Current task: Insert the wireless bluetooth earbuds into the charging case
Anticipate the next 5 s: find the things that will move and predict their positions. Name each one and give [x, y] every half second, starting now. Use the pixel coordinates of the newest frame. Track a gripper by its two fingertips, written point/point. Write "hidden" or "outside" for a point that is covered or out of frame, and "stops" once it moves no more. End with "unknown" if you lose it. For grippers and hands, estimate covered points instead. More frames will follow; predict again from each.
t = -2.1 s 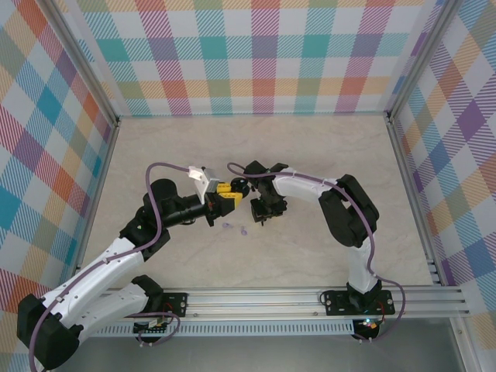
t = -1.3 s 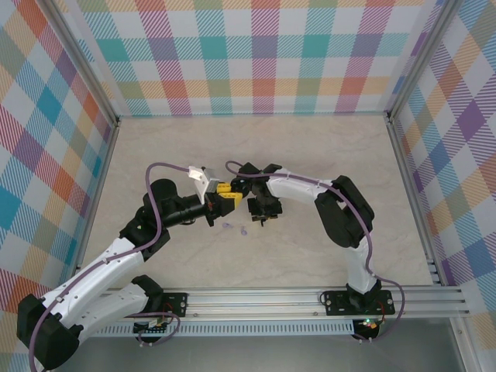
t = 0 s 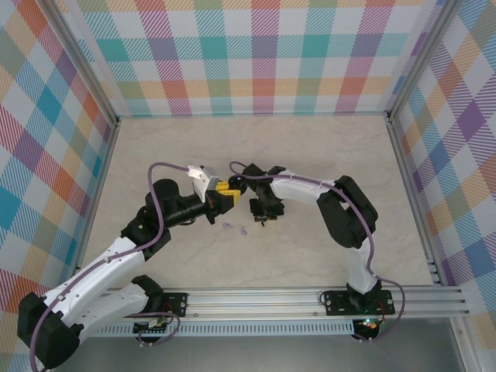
black charging case: [238, 185] [239, 187] [242, 188] [246, 186] [250, 184] [254, 184] stops
black earbud: [263, 222] [277, 214] [279, 202] [278, 186] [276, 174] [271, 170] [264, 173] [258, 174] [256, 176] stops
robot's left gripper: [236, 188]/[239, 192] [237, 190]/[241, 193] [240, 191]/[244, 193] [243, 187]/[247, 189] [248, 185]/[251, 187] [253, 185]/[255, 188] stops
robot's right gripper: [261, 219]/[267, 219] [277, 211]/[282, 212] [280, 198]/[284, 200] [276, 180]/[281, 181] [275, 168]/[278, 169] [270, 163]/[274, 163] [263, 168]/[267, 167] [256, 170]/[259, 169] stops

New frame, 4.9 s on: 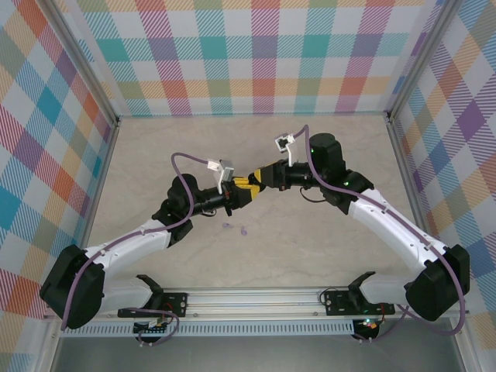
robot's right gripper: [255, 174]/[258, 172] [255, 175]/[258, 173] [254, 176]/[258, 174] [254, 178]/[259, 174] [254, 177]/[261, 172] [250, 181]/[256, 177] [246, 184]/[252, 179] [247, 182]/[255, 177] [266, 171]/[276, 167] [270, 175]/[275, 174] [263, 177]/[267, 176]

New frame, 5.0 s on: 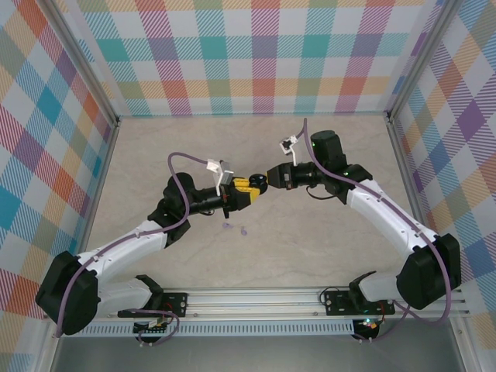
black charging case: [258, 184] [259, 184] [260, 184] [260, 184] [260, 183] [258, 165] [260, 166] [262, 167] stops
robot's left gripper: [257, 187]/[258, 191] [257, 187]/[259, 191] [259, 187]/[260, 191] [259, 187]/[260, 191] [259, 184]/[261, 186] [255, 167]/[259, 168] [262, 168]/[266, 168] [262, 169]/[266, 168] [260, 169]/[266, 168] [249, 167]/[264, 166] [227, 161]/[245, 162]
robot's right gripper: [263, 177]/[267, 176] [263, 178]/[266, 177] [266, 178]/[269, 177] [266, 178]/[269, 177] [270, 178]/[274, 177] [282, 180]/[288, 179] [285, 183]/[292, 183] [285, 185]/[292, 184] stops

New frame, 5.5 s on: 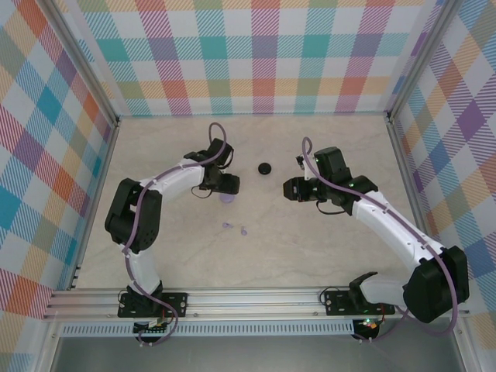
purple charging case: [227, 196] [227, 196] [227, 196] hidden hidden hidden hidden [260, 210] stops
robot's left gripper: [214, 186]/[233, 189] [217, 192]/[237, 195] [220, 195]/[237, 199] [227, 196]/[239, 200] [249, 203]/[260, 207] [254, 207]/[267, 214] [249, 204]/[268, 211] [238, 207]/[255, 206] [244, 211]/[255, 206] [246, 215]/[256, 210] [248, 216]/[257, 210]
robot's right gripper: [284, 190]/[291, 189] [283, 190]/[292, 189] [283, 190]/[292, 189] [285, 190]/[294, 189] [289, 190]/[299, 189] [291, 191]/[301, 190] [293, 192]/[303, 192] [281, 200]/[290, 201] [268, 201]/[275, 203] [264, 203]/[270, 204] [264, 205]/[268, 207]

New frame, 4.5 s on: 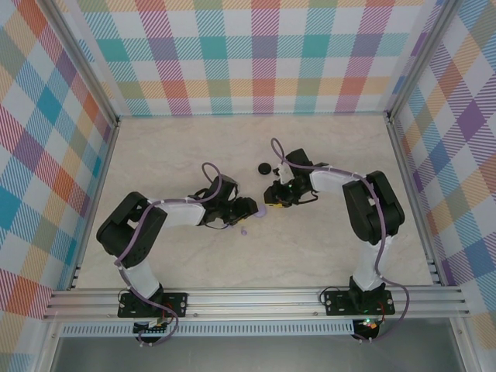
robot's left gripper: [246, 216]/[256, 210] [248, 216]/[257, 210] [249, 215]/[258, 210] [249, 216]/[259, 210] [251, 215]/[260, 209] [254, 214]/[260, 209] [258, 210]/[260, 208] [255, 211]/[257, 209] stops

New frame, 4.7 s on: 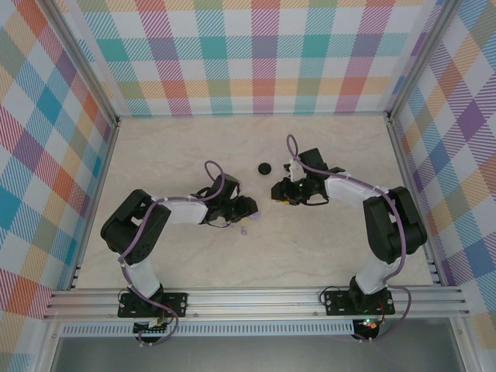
purple charging case: [254, 213] [257, 202] [260, 194] [263, 189] [267, 185] [269, 184] [268, 184] [268, 182] [270, 181] [271, 184] [271, 190]
robot's left gripper: [250, 213]/[256, 210] [252, 208]/[256, 207] [261, 185]/[263, 184] [264, 177]/[265, 178] [267, 181]/[268, 182] [269, 183]/[270, 184] [268, 181]/[270, 184] [267, 181]/[270, 184] [268, 181]/[270, 182] [269, 184]/[270, 186] [269, 189]/[270, 191]
robot's right gripper: [270, 198]/[276, 200] [271, 200]/[276, 202] [276, 185]/[281, 187] [275, 187]/[279, 186] [274, 188]/[277, 186] stops

